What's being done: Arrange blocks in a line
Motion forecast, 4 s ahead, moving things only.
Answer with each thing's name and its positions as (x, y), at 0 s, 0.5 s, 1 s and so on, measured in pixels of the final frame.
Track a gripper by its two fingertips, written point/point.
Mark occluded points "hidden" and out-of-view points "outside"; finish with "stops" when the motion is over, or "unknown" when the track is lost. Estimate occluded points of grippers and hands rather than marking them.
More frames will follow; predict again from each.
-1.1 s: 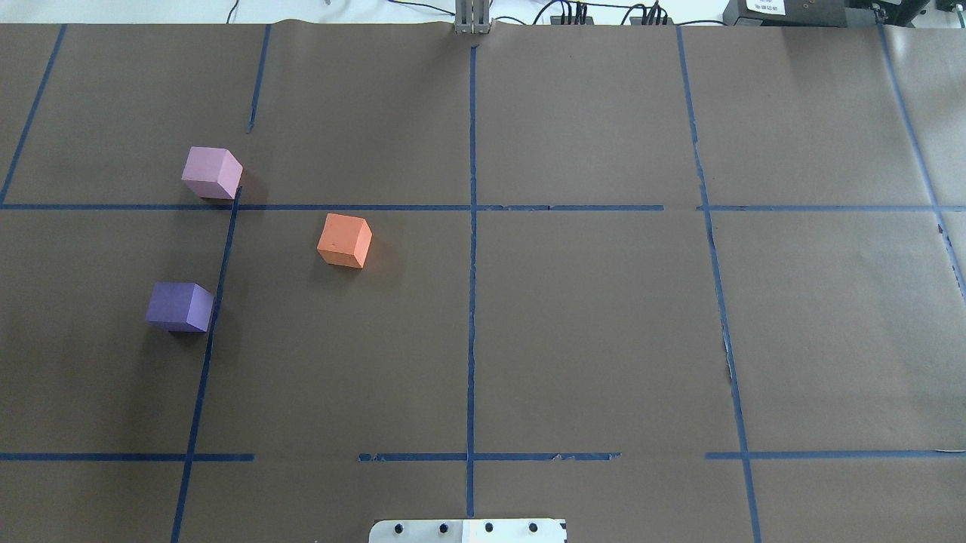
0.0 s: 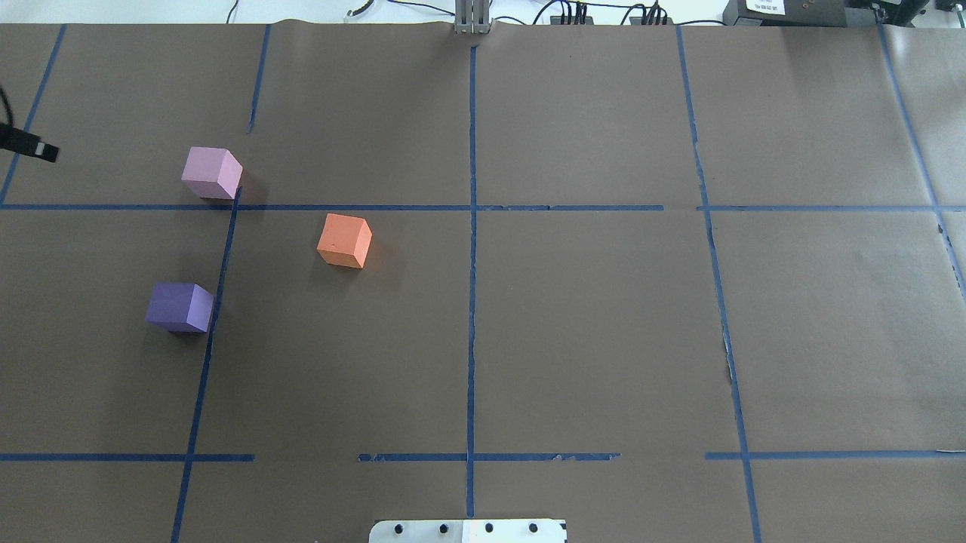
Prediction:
orange block: (344, 240) (344, 240) (344, 240) (344, 239) (339, 235) (276, 235) (189, 237) (187, 247) (187, 249)
robot gripper: outside outside outside (366, 229)/(307, 220) (358, 236)/(311, 227) (293, 240)/(250, 231) (204, 241)/(162, 232) (209, 240)/(154, 230) outside

